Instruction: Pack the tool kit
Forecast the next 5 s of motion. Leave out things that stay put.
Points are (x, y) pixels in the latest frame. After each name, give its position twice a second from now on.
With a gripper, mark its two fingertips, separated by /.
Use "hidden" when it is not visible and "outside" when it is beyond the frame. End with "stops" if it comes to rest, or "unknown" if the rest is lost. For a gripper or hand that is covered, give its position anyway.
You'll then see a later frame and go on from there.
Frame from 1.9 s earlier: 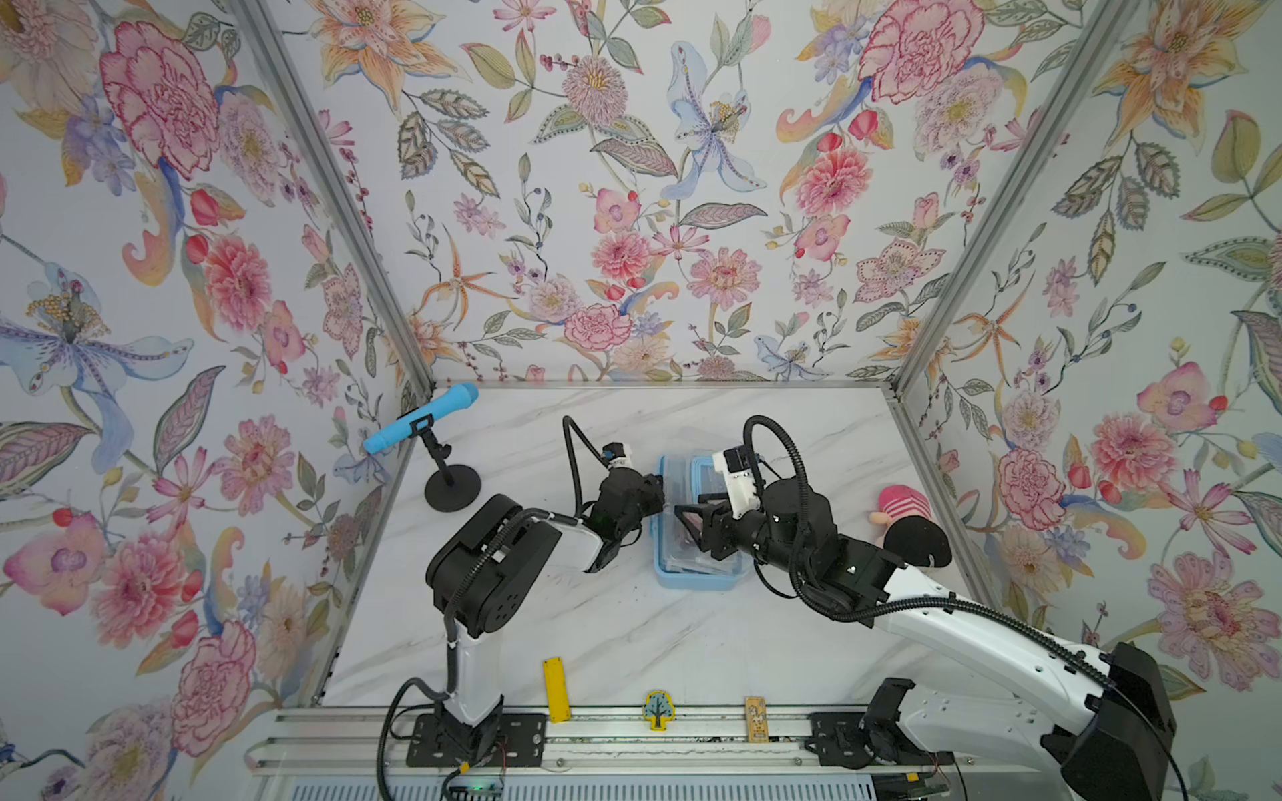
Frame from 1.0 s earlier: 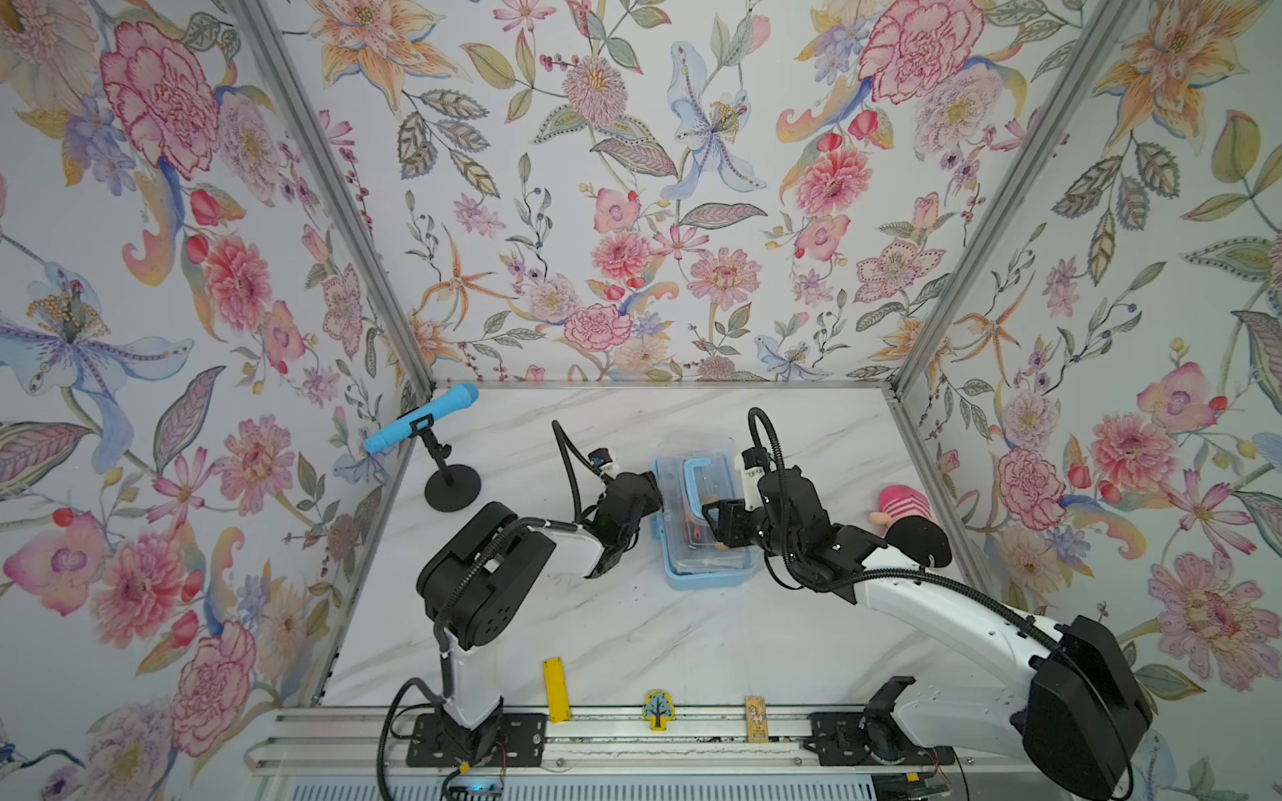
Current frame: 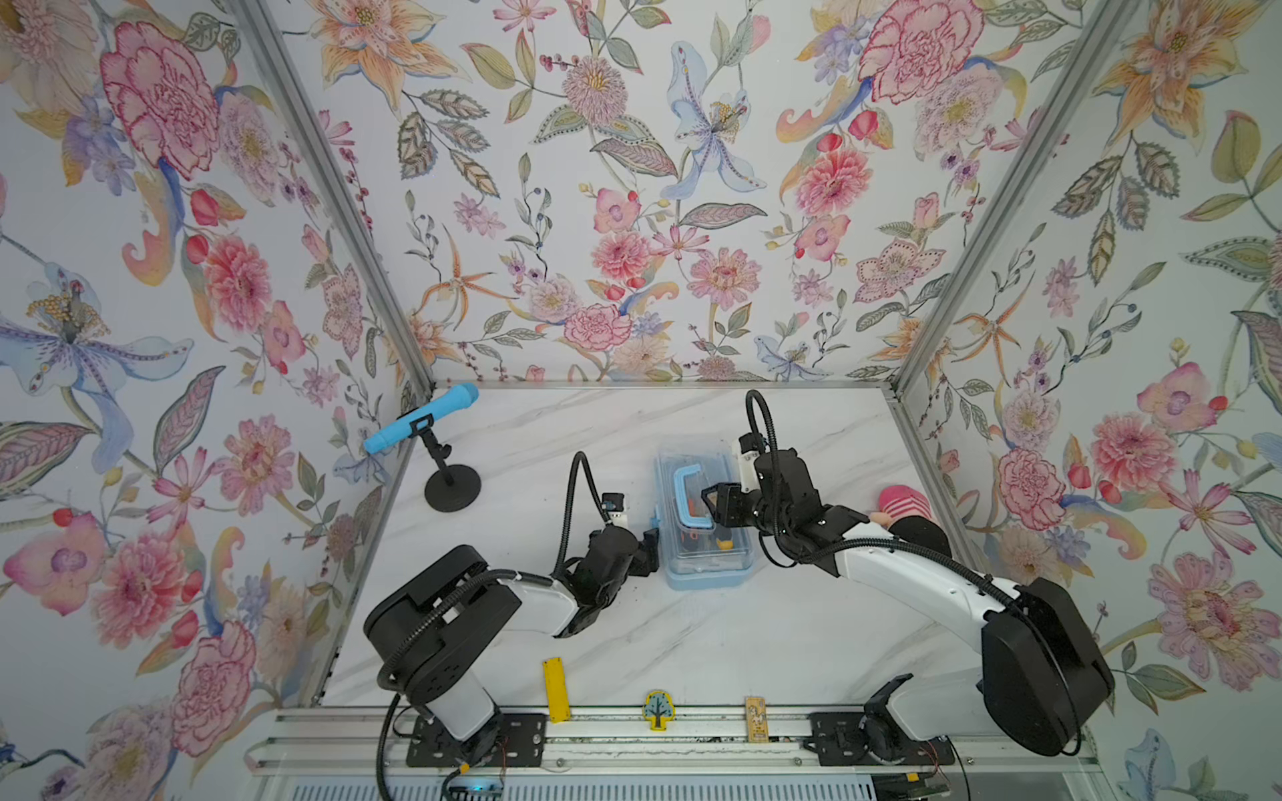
robot's left gripper: (623, 531)/(658, 532) (629, 538)/(662, 542) (628, 531)/(661, 534) (621, 531)/(653, 533) (618, 525)/(650, 526) (618, 519)/(650, 520) (620, 519)/(651, 518) (622, 511)/(652, 507) (631, 507)/(653, 502) (638, 505)/(653, 500) (642, 504)/(655, 499)
robot's right gripper: (702, 494)/(722, 494) (703, 504)/(723, 503) (702, 506)/(722, 505) (696, 509)/(716, 508) (696, 510)/(716, 509) (693, 512)/(713, 510) (686, 517)/(706, 515) (677, 519)/(696, 517) stops

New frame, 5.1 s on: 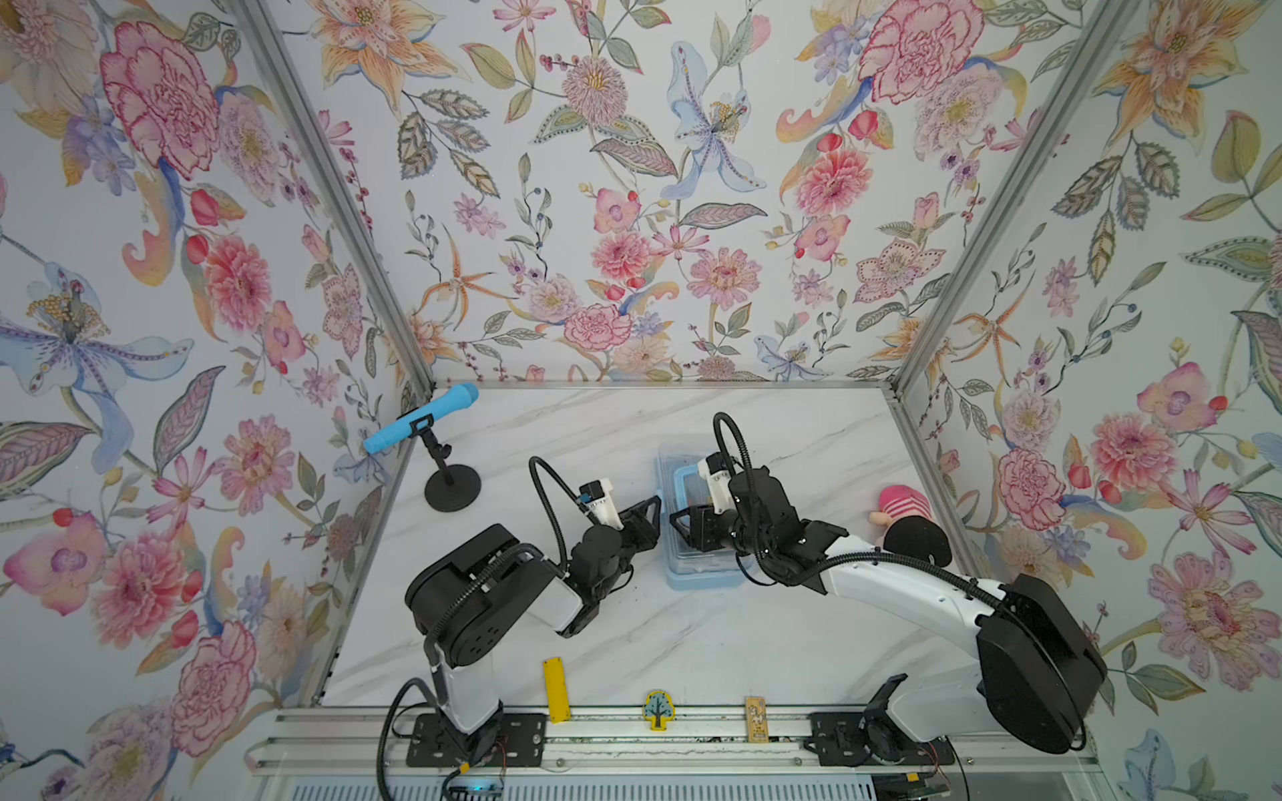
robot's left gripper: (647, 504)/(659, 500) (656, 506)/(656, 505) (652, 516)/(653, 516) (655, 524)/(656, 524) (670, 520)/(673, 520) (668, 521)/(674, 521) (667, 527)/(675, 528) (648, 506)/(665, 507) (566, 453)/(619, 454) (503, 488)/(559, 486) (469, 486)/(526, 477)
robot's right gripper: (672, 518)/(690, 516) (670, 517)/(688, 514) (669, 508)/(685, 507) (667, 507)/(681, 506) (672, 501)/(683, 500) (671, 495)/(681, 495) (671, 499)/(682, 498) (683, 502)/(695, 502) (763, 481)/(815, 478) (792, 497)/(845, 493) (809, 491)/(862, 490)

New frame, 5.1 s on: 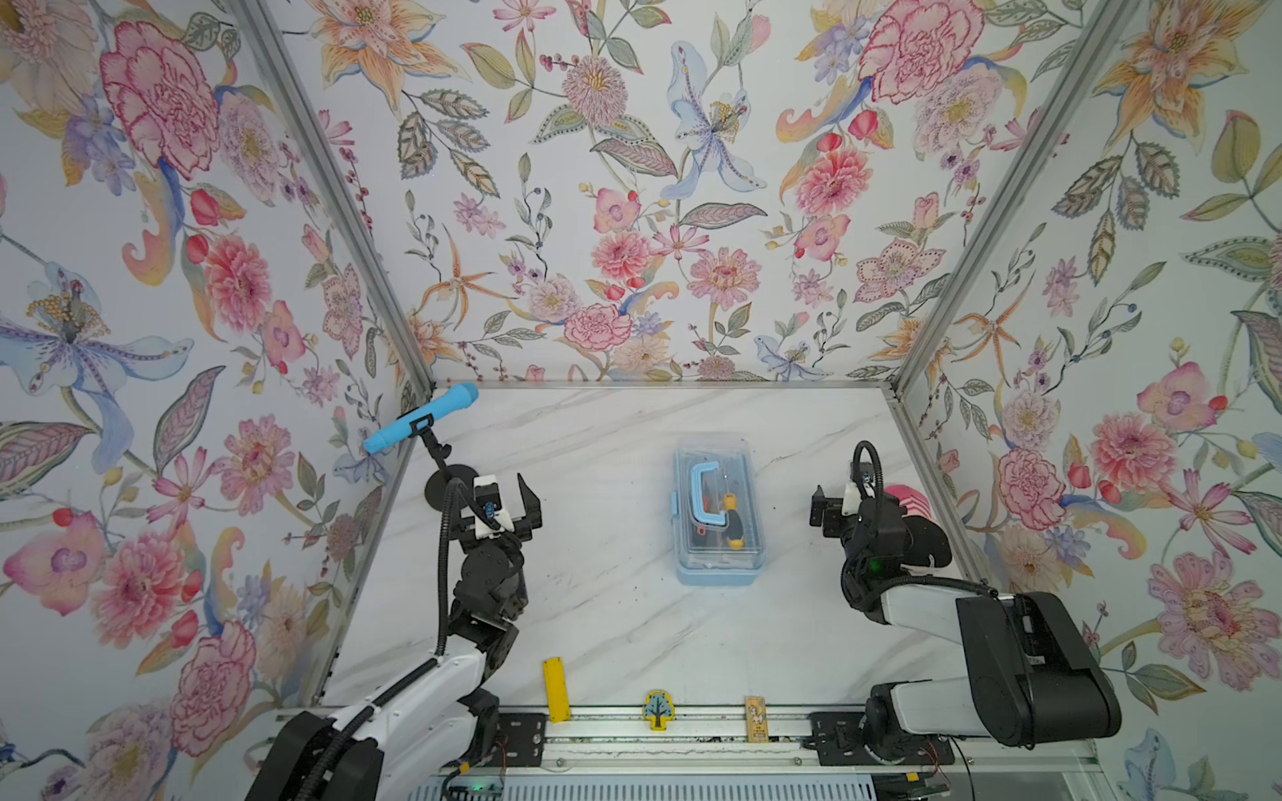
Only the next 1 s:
robot's left gripper: (460, 488)/(518, 477) (446, 515)/(499, 505) (449, 499)/(502, 492)

